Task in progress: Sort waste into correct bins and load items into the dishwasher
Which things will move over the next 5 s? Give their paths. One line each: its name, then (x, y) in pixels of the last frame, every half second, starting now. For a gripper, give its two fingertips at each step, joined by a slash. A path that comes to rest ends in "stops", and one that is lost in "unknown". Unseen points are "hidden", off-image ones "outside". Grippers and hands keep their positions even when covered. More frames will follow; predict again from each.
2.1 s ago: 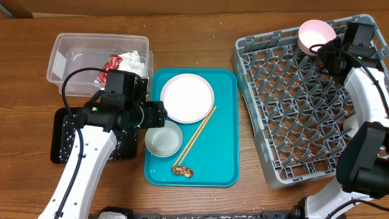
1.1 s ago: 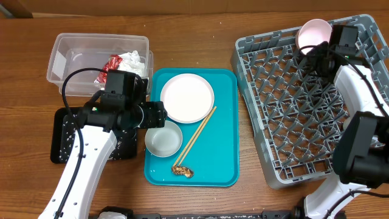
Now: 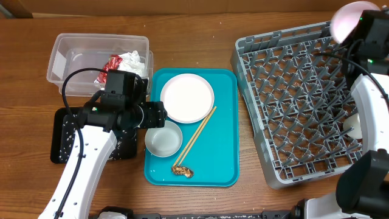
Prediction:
pink bowl: (354, 23) (367, 50) (357, 54) (351, 59) (347, 66) hidden hidden hidden hidden hidden hidden
robot's left gripper: (145, 116)/(166, 114) (145, 116)/(166, 114) (145, 116)/(166, 114) (145, 116)/(166, 114) (145, 116)/(166, 114) (145, 116)/(166, 114) (149, 129)/(168, 128) (170, 166)/(191, 166) (168, 164)/(189, 163) (171, 170)/(192, 173) (173, 172)/(194, 176)
robot's right gripper: (383, 38)/(384, 38) outside (363, 67)/(363, 67) (379, 65)/(379, 65) (352, 82)/(355, 82) (328, 71)/(347, 77) (277, 94)/(300, 100) (275, 98)/(300, 104) stops

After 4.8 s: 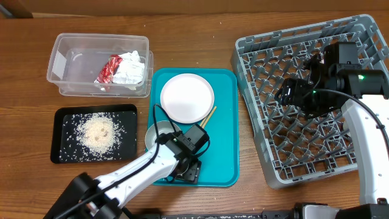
grey bowl: (163, 139) (163, 139) (163, 139) (163, 139) (163, 139) (163, 139) (163, 139) (163, 139) (165, 138) (174, 131) (188, 122)
robot's left gripper: (171, 171)/(192, 176) (179, 173)/(190, 175) (182, 174)/(184, 174) (178, 158)/(179, 158) (118, 131)/(119, 130) (114, 133)/(119, 131) (107, 121)/(118, 115) (135, 122)/(150, 117) (146, 139)/(153, 138) (156, 135)/(156, 135) (169, 122)/(169, 122)
robot's right gripper: (275, 101)/(300, 107) (274, 101)/(299, 107) (274, 101)/(299, 107) (274, 102)/(299, 108) (274, 102)/(299, 108) (274, 103)/(299, 109) (274, 103)/(299, 110) (274, 103)/(299, 109) (274, 103)/(299, 109) (282, 104)/(310, 110) (280, 102)/(309, 109)

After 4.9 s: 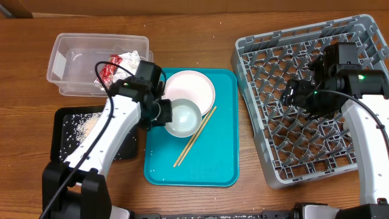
grey bowl: (182, 118) (208, 137) (205, 136) (205, 136) (205, 136) (205, 136) (207, 131) (237, 91) (304, 42) (338, 42) (326, 52)
robot's left gripper: (165, 121)/(165, 121) (190, 135)/(191, 135) (177, 130)/(184, 130) (129, 123)/(141, 120) (108, 127)/(138, 115) stops
robot's right gripper: (280, 102)/(309, 109) (280, 102)/(309, 109) (276, 105)/(304, 112) (241, 111)/(268, 109) (219, 124)/(241, 122) (212, 134)/(228, 131) (223, 140)/(224, 140) (249, 87)/(249, 87) (340, 44)/(340, 44) (347, 58)/(347, 58) (331, 65)/(333, 65)

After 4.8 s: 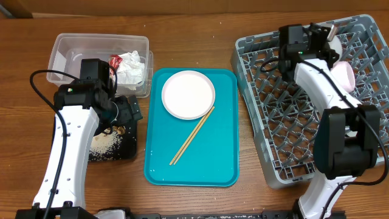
grey bowl: (330, 49) (320, 58) (309, 66) (305, 70) (305, 70) (305, 70) (305, 70) (305, 70) (305, 70) (305, 70) hidden
wooden chopstick: (190, 136) (190, 136) (190, 136) (190, 136) (193, 138) (196, 140) (203, 144) (208, 144) (212, 140) (215, 136) (234, 125)
wooden chopstick: (194, 135) (194, 135) (194, 135) (194, 135) (196, 137) (199, 140) (205, 144) (210, 144) (214, 140) (217, 136) (237, 125)
robot's right gripper: (340, 60)/(340, 60) (311, 82)/(324, 81) (276, 68)/(296, 73) (198, 115)/(217, 115) (190, 131)/(207, 132) (201, 137)/(216, 138) (207, 138)/(211, 138) (214, 139)/(216, 139) (216, 133)/(218, 134) (218, 129)/(220, 129) (229, 119)/(231, 118)

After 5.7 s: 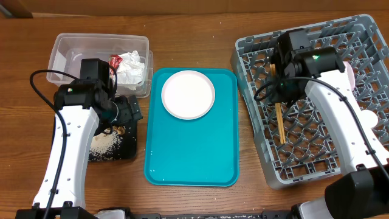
wooden chopstick: (276, 104) (273, 113) (269, 123) (268, 126) hidden hidden hidden hidden hidden hidden hidden
wooden chopstick: (279, 104) (275, 113) (272, 123) (270, 126) hidden hidden hidden hidden hidden hidden hidden
pale pink plate: (188, 95) (188, 95) (188, 95) (188, 95) (188, 95) (188, 95) (188, 95) (191, 96) (194, 102) (225, 71) (266, 42)
robot's right gripper: (276, 98)/(278, 97) (269, 115)/(271, 115) (268, 120)/(270, 119) (268, 120)/(270, 119) (263, 120)/(274, 118) (255, 75)/(269, 73) (212, 83)/(226, 81) (213, 98)/(226, 98) (222, 108)/(222, 108) (248, 65)/(248, 65) (314, 45)/(314, 45)

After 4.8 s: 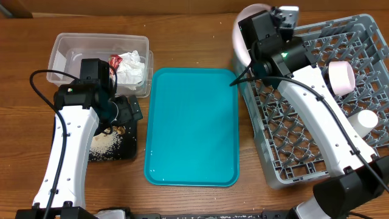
pale pink plate: (255, 37) (284, 51) (279, 63) stops
robot's left gripper: (108, 126)/(138, 115) (108, 126)/(138, 115) (108, 126)/(138, 115) (108, 126)/(138, 115) (108, 126)/(138, 115) (110, 118)/(139, 107) (113, 136)/(144, 129) (115, 135)/(148, 134) (113, 129)/(146, 130) (115, 129)/(148, 129) (119, 129)/(150, 129)
robot's right gripper: (293, 48)/(293, 48) (313, 64)/(313, 64) (294, 74)/(308, 77) (275, 84)/(301, 89) (234, 101)/(263, 105) (249, 104)/(278, 110) (258, 96)/(290, 99) (267, 109)/(300, 109) (274, 120)/(309, 120) (269, 118)/(302, 119) (275, 122)/(309, 121)

